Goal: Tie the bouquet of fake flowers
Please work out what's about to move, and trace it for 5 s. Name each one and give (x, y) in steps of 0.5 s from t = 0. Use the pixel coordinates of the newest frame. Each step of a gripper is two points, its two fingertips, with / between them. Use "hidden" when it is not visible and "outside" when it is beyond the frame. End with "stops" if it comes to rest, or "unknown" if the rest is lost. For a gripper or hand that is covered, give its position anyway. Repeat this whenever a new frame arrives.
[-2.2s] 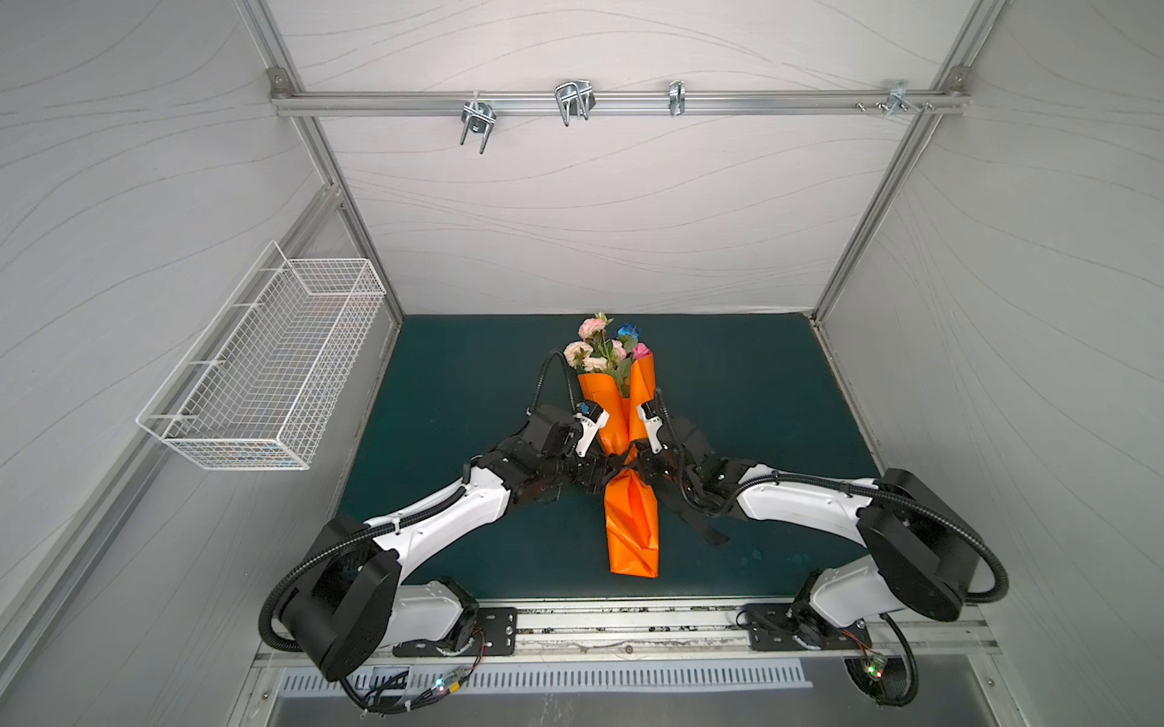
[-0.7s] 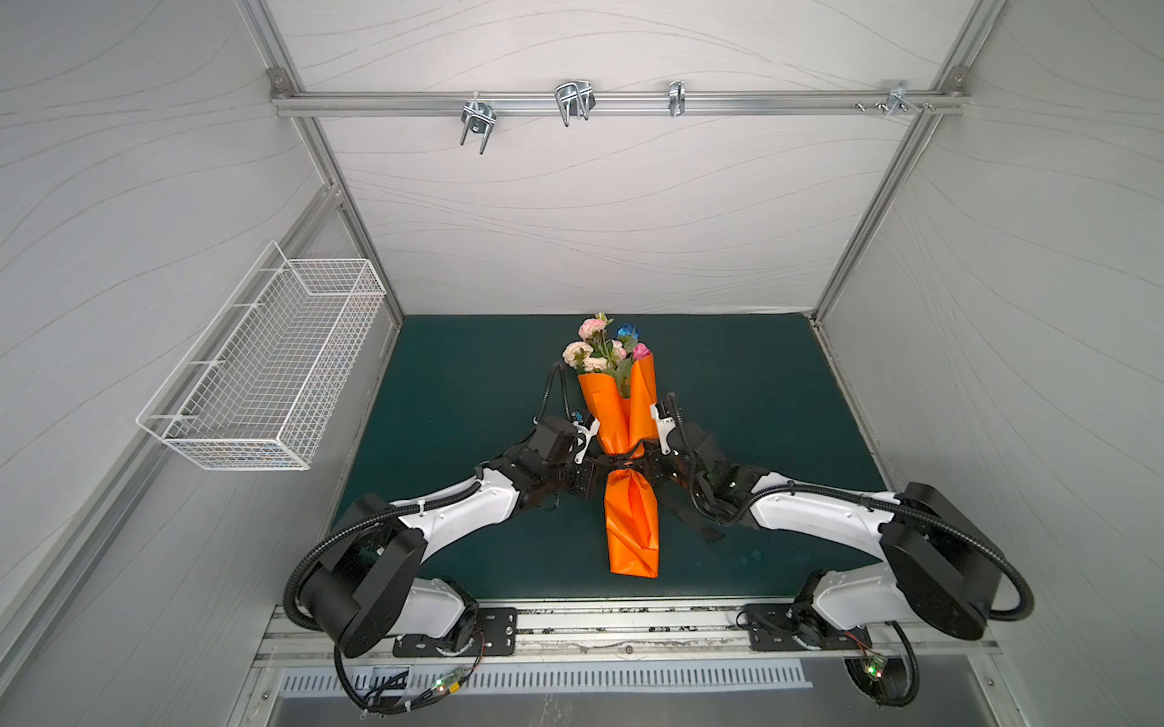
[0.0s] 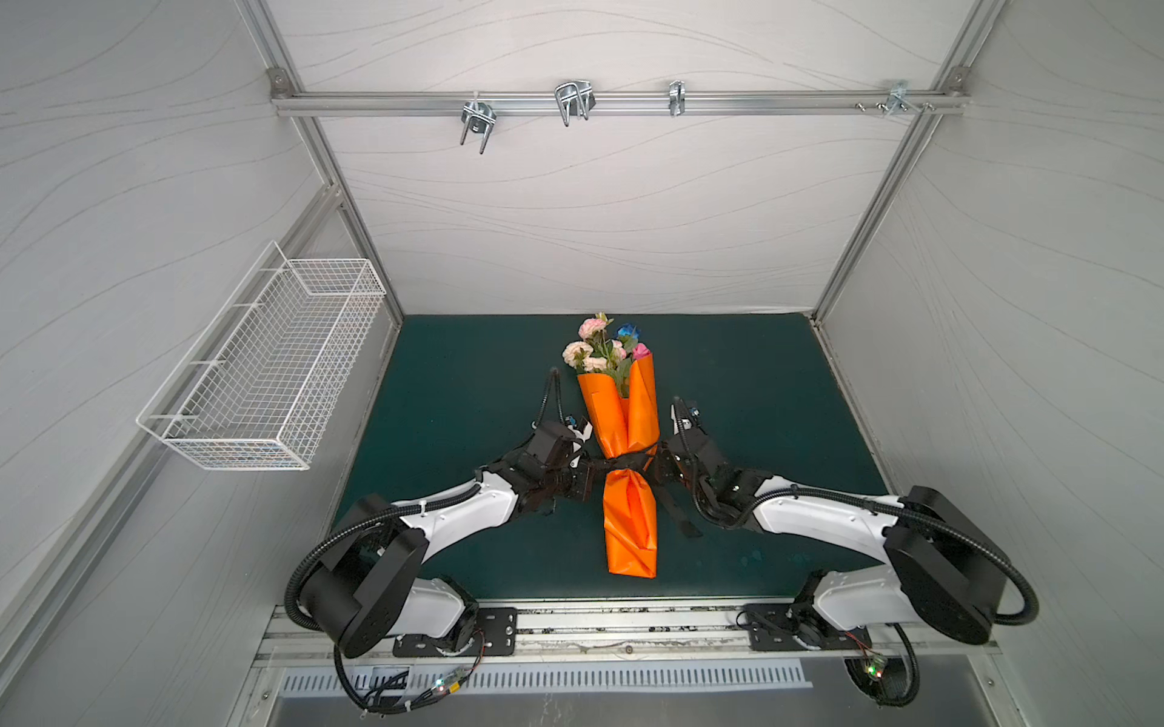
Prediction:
black ribbon: (628, 480) (624, 478) (620, 476) (617, 476) (613, 476) (612, 475) (611, 474) (609, 474) (602, 476) stops
robot's left gripper: (593, 473)/(593, 473) (588, 477)/(588, 477) (583, 476)/(583, 476) (580, 477)/(580, 477) (575, 475)/(575, 475) (576, 471)/(576, 471) (574, 467)/(585, 471) (608, 463)/(626, 470) (648, 491)/(662, 532) (642, 486)/(649, 521) (644, 491)/(644, 492)
robot's right gripper: (666, 441)/(666, 441) (684, 449)/(684, 449) (695, 460)/(695, 460) (694, 462)/(694, 462) (691, 460)/(691, 460) (684, 444)/(684, 444) (675, 445)/(675, 444) (668, 446)/(668, 446) (655, 450)/(655, 450) stops

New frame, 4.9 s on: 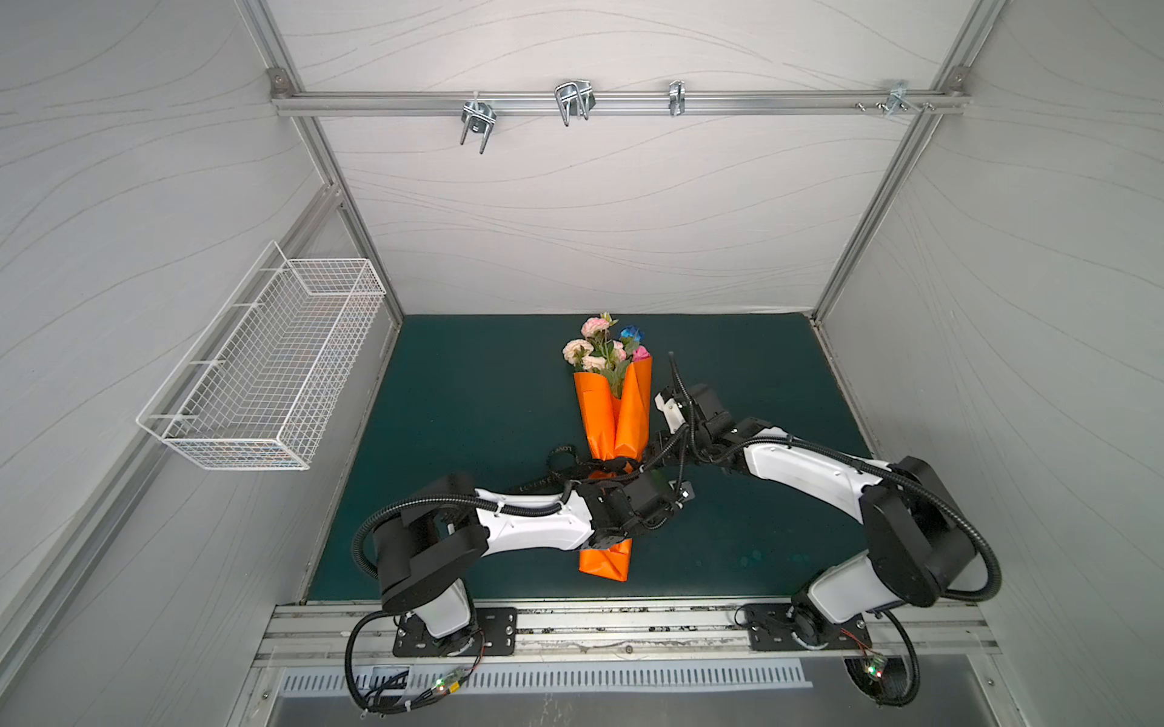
robot's left gripper: (643, 493)/(643, 494) (643, 491)/(643, 492) (647, 523)/(648, 523) (644, 531)/(644, 532) (643, 532)/(643, 532) (642, 532)/(643, 532) (642, 529)/(642, 530) (645, 534)/(645, 534) (656, 555)/(656, 556) (613, 485)/(631, 500) (502, 482)/(531, 479)
robot's right gripper: (651, 449)/(651, 449) (654, 445)/(654, 445) (653, 446)/(656, 446) (668, 459)/(685, 457) (653, 473)/(669, 465) (646, 465)/(660, 456) (635, 471)/(649, 460) (640, 464)/(640, 464) stops

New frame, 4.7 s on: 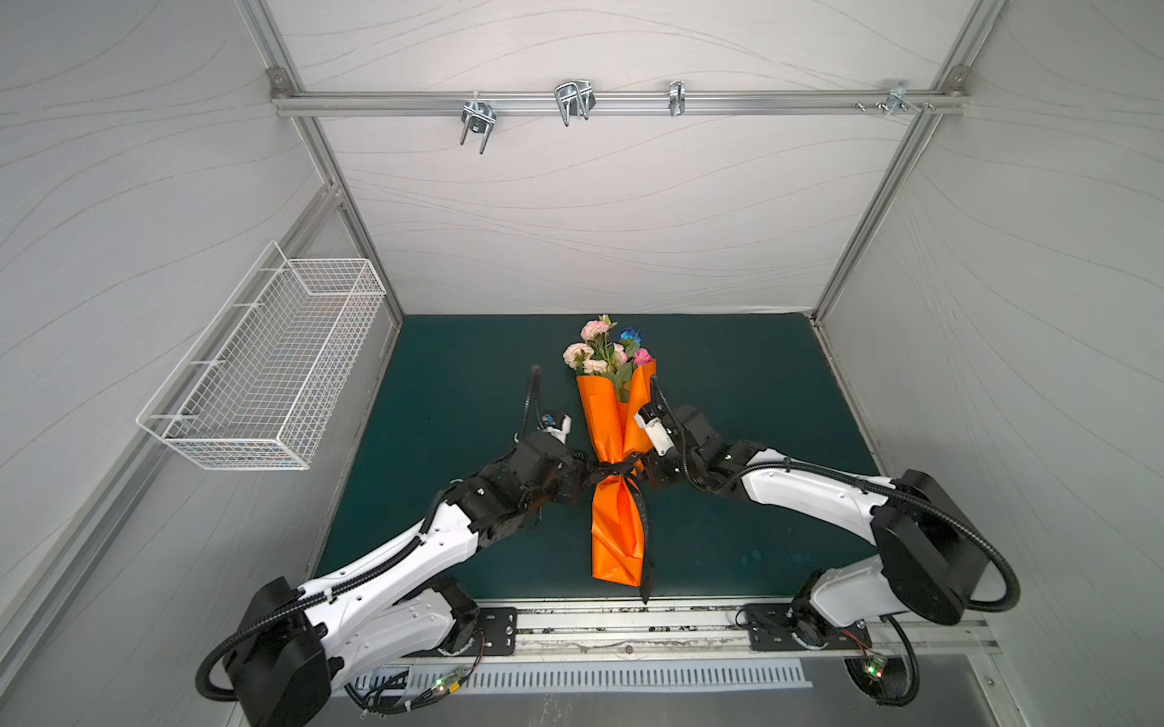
robot's left gripper: (564, 462)/(579, 465) (502, 479)/(539, 479) (521, 481)/(554, 491) (506, 475)/(533, 494) (513, 488)/(517, 491) (502, 492)/(502, 492) (485, 496)/(485, 496) (472, 476)/(488, 488) (551, 456)/(569, 471) (588, 475)/(598, 488) (592, 482)/(597, 490)

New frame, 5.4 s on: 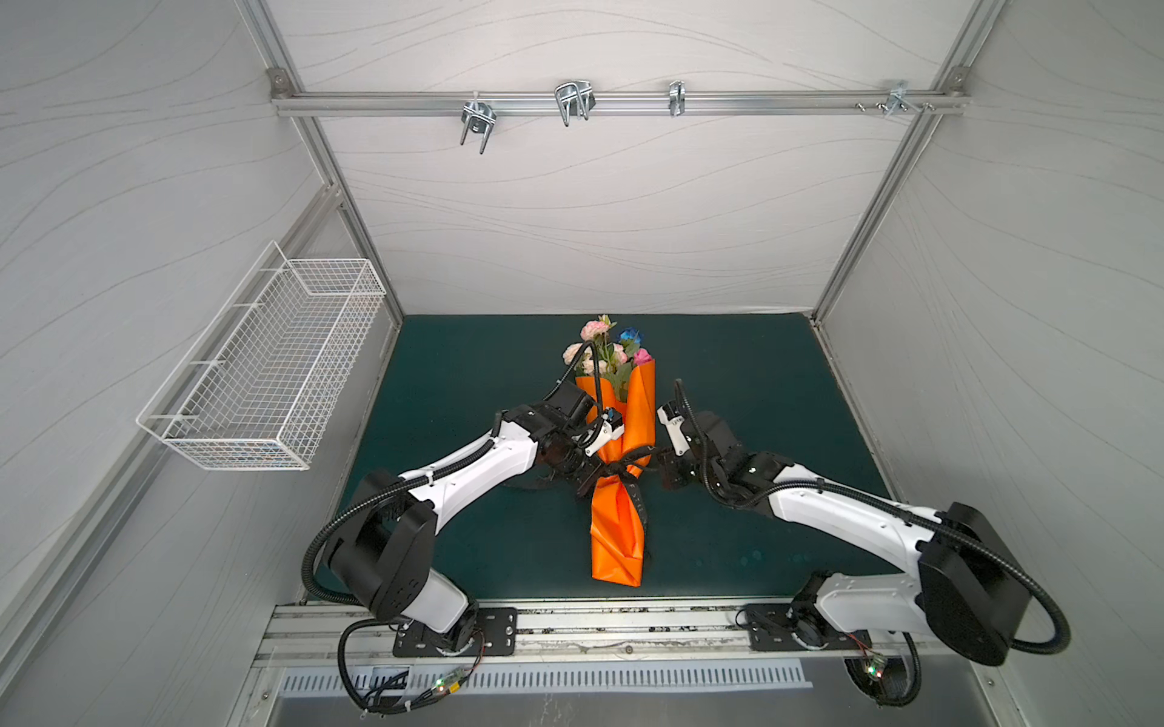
orange-wrapped flower bouquet: (615, 449) (618, 449) (621, 449) (622, 449) (623, 447) (623, 445) (621, 439) (616, 429) stops
black ribbon: (606, 480) (609, 480) (611, 480) (611, 479) (610, 477) (610, 476) (606, 471) (598, 462) stops
robot's left gripper: (599, 475)/(599, 475) (595, 482)/(595, 482) (592, 483)/(593, 483) (591, 476)/(591, 476) (591, 473)/(591, 473) (588, 469)/(588, 469) (581, 466)/(581, 466) (569, 450)/(569, 450) (594, 444)/(595, 444) (583, 409)/(597, 417) (545, 442)/(565, 454)
robot's right gripper: (660, 453)/(660, 453) (670, 452)/(670, 452) (679, 455)/(679, 455) (681, 459)/(681, 459) (688, 466)/(688, 466) (688, 466)/(688, 466) (685, 460)/(685, 460) (673, 440)/(674, 440) (670, 430)/(685, 429) (658, 470)/(676, 465) (655, 495)/(674, 489)

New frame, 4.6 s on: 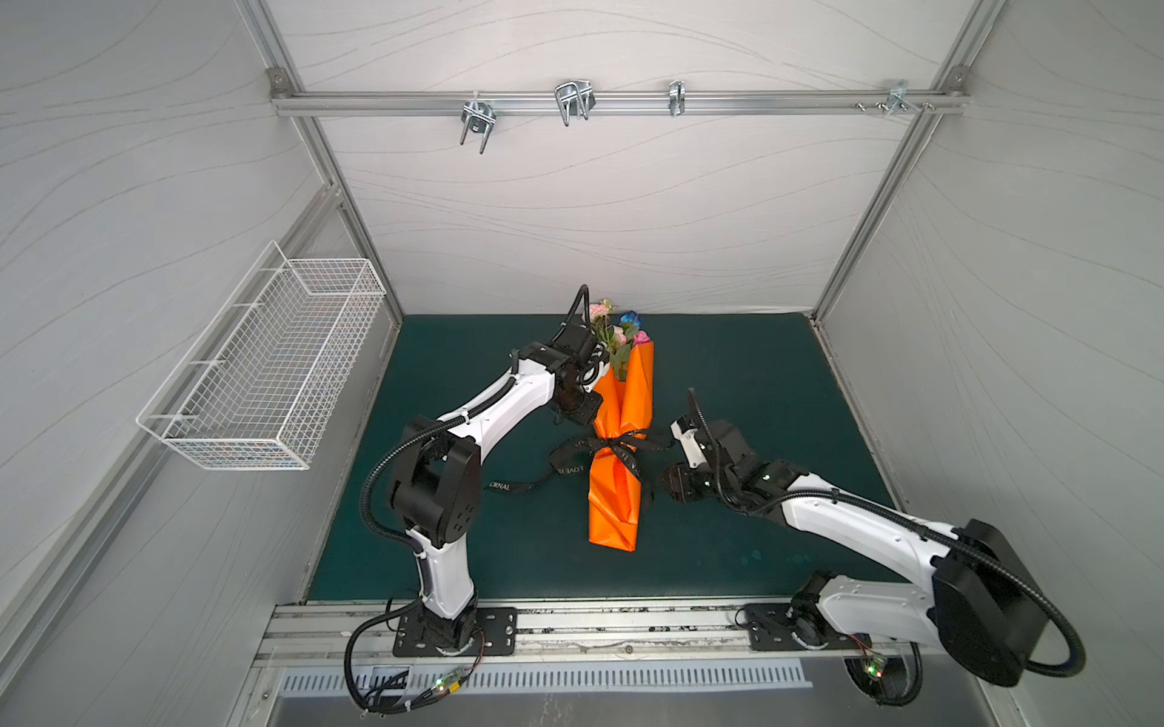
robot's left gripper: (577, 409)/(594, 419) (540, 444)/(561, 455) (551, 449)/(560, 453) (561, 411)/(562, 411) (551, 400)/(559, 403) (481, 407)/(528, 408) (450, 444)/(496, 439) (453, 430)/(496, 427) (459, 416)/(500, 413) stops
robot's right gripper: (659, 477)/(677, 472) (653, 498)/(671, 492) (652, 496)/(652, 496) (671, 487)/(671, 487) (673, 510)/(691, 505) (707, 446)/(753, 445) (766, 426)/(815, 435) (761, 420)/(807, 427) (750, 417)/(795, 420) (734, 408)/(774, 407) (725, 410)/(762, 405)

